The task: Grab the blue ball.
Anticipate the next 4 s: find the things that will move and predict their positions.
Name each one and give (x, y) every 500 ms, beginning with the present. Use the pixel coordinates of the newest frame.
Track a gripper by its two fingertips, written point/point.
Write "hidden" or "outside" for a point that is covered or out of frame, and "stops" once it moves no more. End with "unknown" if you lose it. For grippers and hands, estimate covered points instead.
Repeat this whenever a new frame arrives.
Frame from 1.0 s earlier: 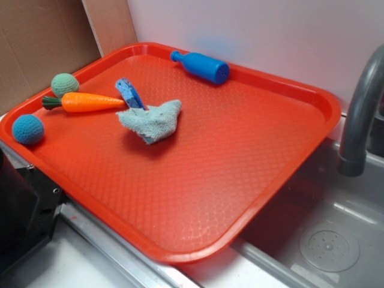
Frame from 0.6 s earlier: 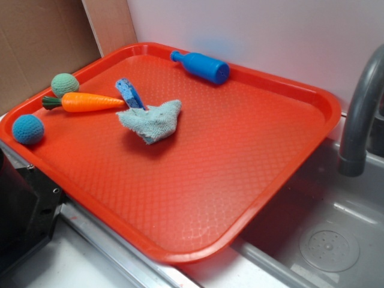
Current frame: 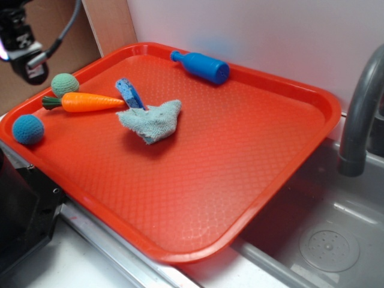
blue crocheted ball: (28, 130) (29, 130) (30, 131) (34, 134) (41, 139) (45, 142) (43, 142) (45, 143) (41, 97)
robot's right gripper: (13, 58)/(41, 74) (7, 88)/(28, 108) (34, 125)/(51, 145) (42, 129)/(54, 142) (40, 70)/(48, 75) (24, 89)/(39, 101) (41, 126)/(59, 142) (56, 145)/(71, 160) (53, 99)/(67, 109)

